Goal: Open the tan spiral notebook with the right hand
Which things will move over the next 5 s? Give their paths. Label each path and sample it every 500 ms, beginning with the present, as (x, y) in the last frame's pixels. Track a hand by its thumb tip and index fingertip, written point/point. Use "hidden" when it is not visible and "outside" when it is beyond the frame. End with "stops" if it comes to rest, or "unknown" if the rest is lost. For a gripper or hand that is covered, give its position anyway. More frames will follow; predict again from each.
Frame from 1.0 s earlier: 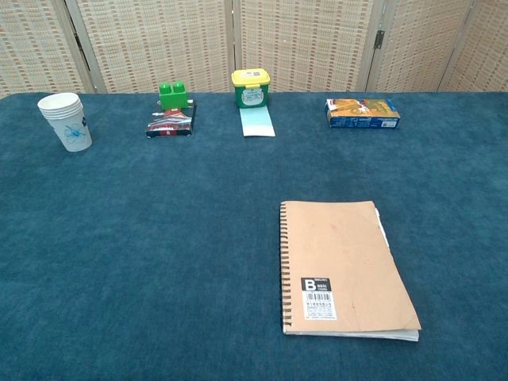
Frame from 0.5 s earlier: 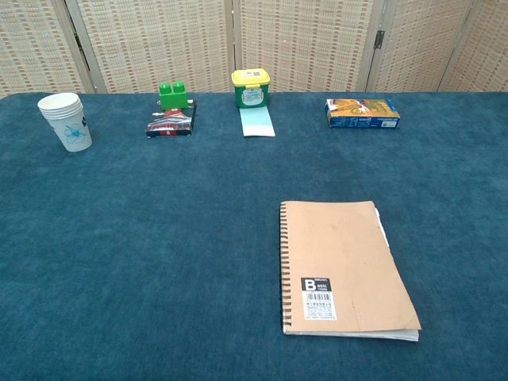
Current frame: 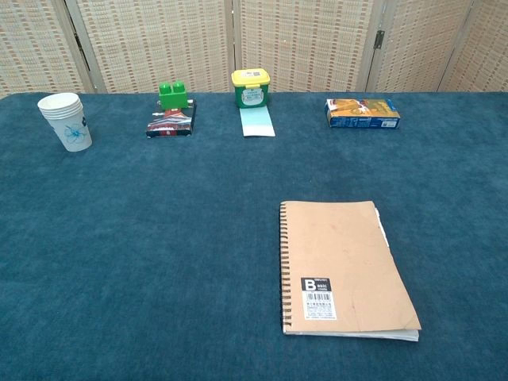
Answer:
tan spiral notebook: (342, 271) (342, 271) (342, 271) (342, 271) (342, 271) (343, 269) (341, 265) (335, 260) (318, 259) (289, 263) (288, 267)
black and silver robot hand: outside (460, 297)/(418, 230) (438, 293)/(399, 228) (417, 291)/(379, 230) (404, 285)/(369, 225) (390, 279)/(353, 216) (372, 260)/(325, 196) (320, 224)/(264, 154) (270, 224)/(215, 127) (247, 235)/(192, 147) (268, 222)/(217, 126)

